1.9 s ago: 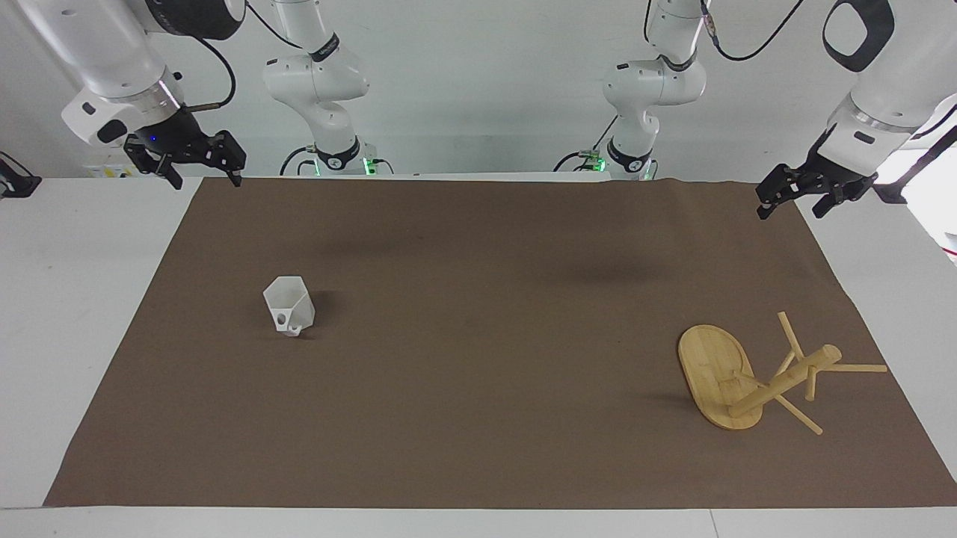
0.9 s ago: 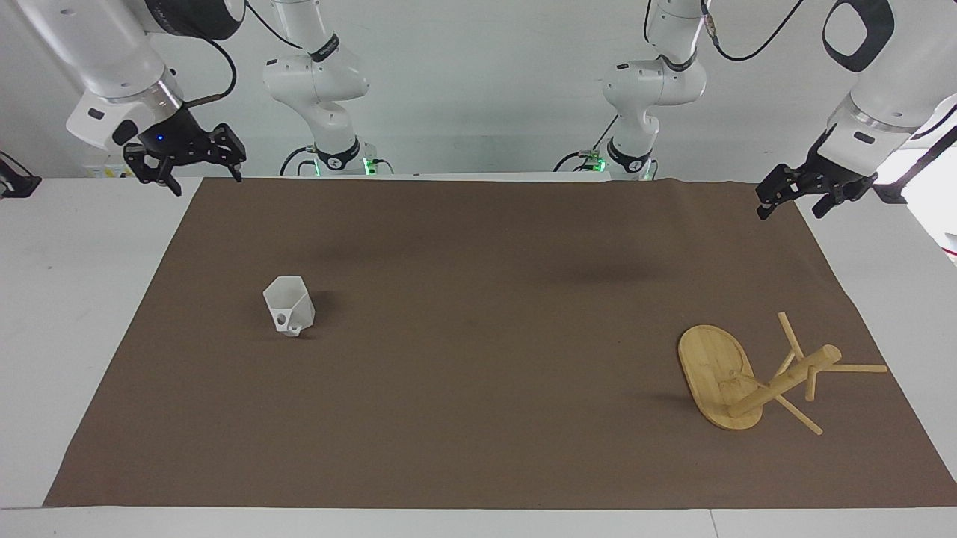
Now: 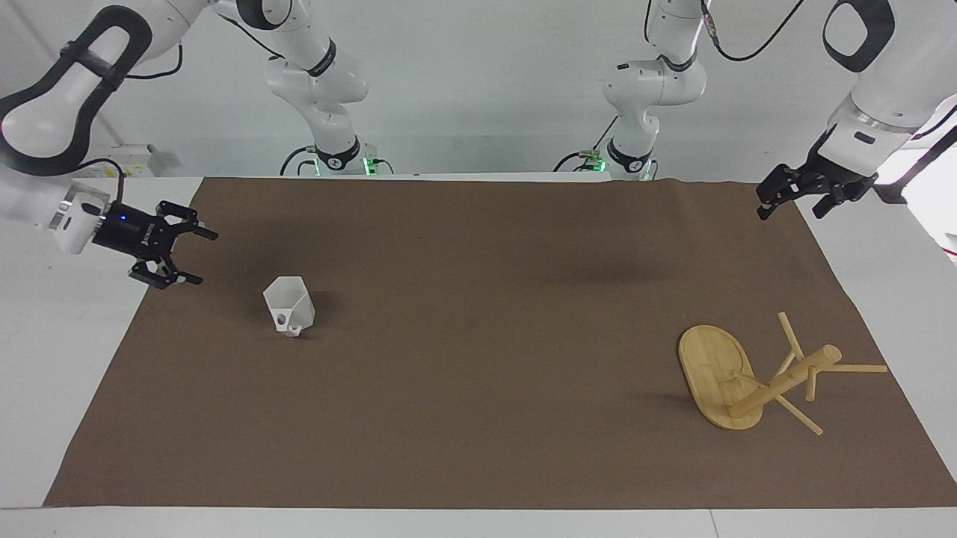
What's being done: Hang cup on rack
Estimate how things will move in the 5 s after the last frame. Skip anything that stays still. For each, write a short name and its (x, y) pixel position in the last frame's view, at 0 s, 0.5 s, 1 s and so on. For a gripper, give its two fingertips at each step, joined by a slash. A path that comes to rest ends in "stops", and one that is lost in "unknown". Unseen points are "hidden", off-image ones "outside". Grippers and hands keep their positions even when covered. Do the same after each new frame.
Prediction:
white faceted cup: (290, 305) (290, 305) (290, 305) (290, 305) (290, 305) (291, 306) (297, 307) (335, 312) (433, 317) (527, 302) (563, 292)
robot's left gripper: (766, 213)/(818, 210) (766, 213)/(818, 210) (766, 213)/(818, 210) (766, 213)/(818, 210) (766, 213)/(818, 210) (765, 213)/(818, 210) (765, 213)/(818, 210) (765, 213)/(817, 210) (747, 217)/(799, 211) (651, 240)/(699, 229) (593, 269)/(635, 251)
robot's right gripper: (215, 286)/(226, 246) (256, 303)/(265, 267) (268, 321)/(276, 285) (283, 325)/(289, 289) (292, 328)/(298, 292) (310, 328)/(315, 294) (318, 324)/(321, 295) (349, 331)/(351, 302) (476, 341)/(479, 307) (556, 320)/(558, 287) (574, 312)/(577, 281)

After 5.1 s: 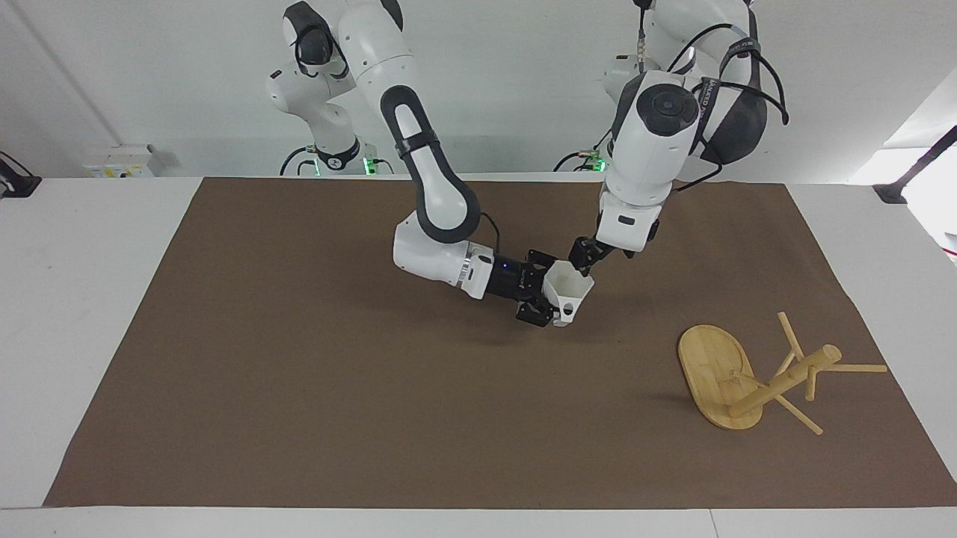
white faceted cup: (565, 291) (565, 293) (565, 293) (563, 294) (561, 296) (561, 301) (580, 308) (621, 307) (658, 311) (677, 333) (694, 350)
robot's left gripper: (588, 272)/(629, 254) (583, 277)/(621, 258) (579, 282)/(608, 268) (585, 278)/(586, 278) (580, 280)/(581, 279) (580, 281)/(581, 280) (589, 289)/(590, 288) (648, 283)/(649, 283) (667, 283)/(668, 283) (685, 310)/(686, 309) (706, 324)/(706, 323)
robot's right gripper: (573, 313)/(576, 281) (572, 315)/(576, 283) (572, 315)/(576, 283) (571, 315)/(575, 283) (565, 320)/(570, 282) (562, 322)/(568, 283) (548, 333)/(557, 293) (519, 348)/(528, 308) (380, 357)/(387, 313) (251, 302)/(263, 259) (155, 256)/(188, 218)

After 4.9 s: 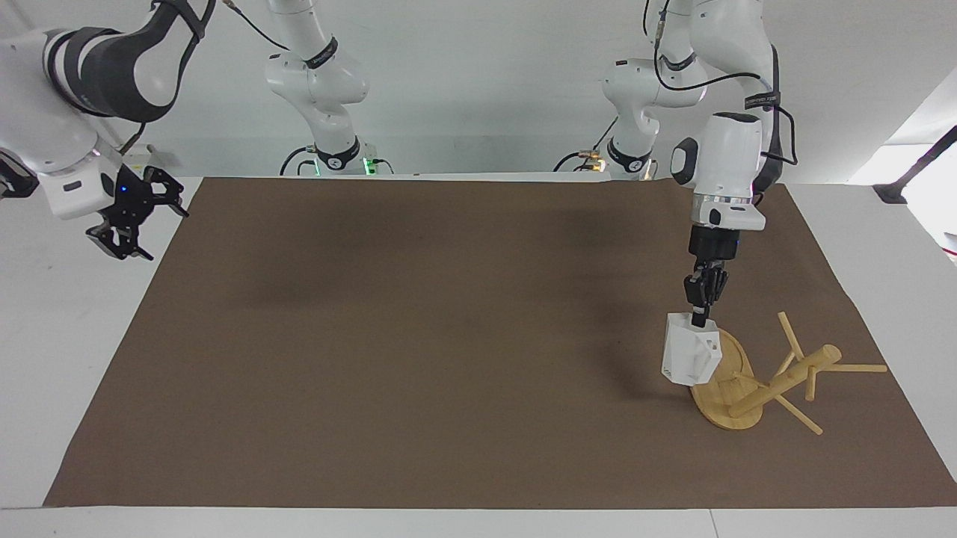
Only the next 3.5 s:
white faceted cup: (691, 348) (716, 360) (722, 363) (728, 373) (733, 382) (736, 388) stops
robot's left gripper: (701, 322)/(702, 322) (722, 331)/(722, 330) (725, 333)/(726, 332) (735, 333)/(735, 332) (735, 337)/(738, 328) (736, 312)/(745, 291) (769, 242)/(799, 222) (771, 207)/(820, 200)
robot's right gripper: (163, 265)/(193, 225) (152, 222)/(201, 206) (207, 217)/(257, 216) (204, 217)/(254, 218) (206, 221)/(255, 222) stops

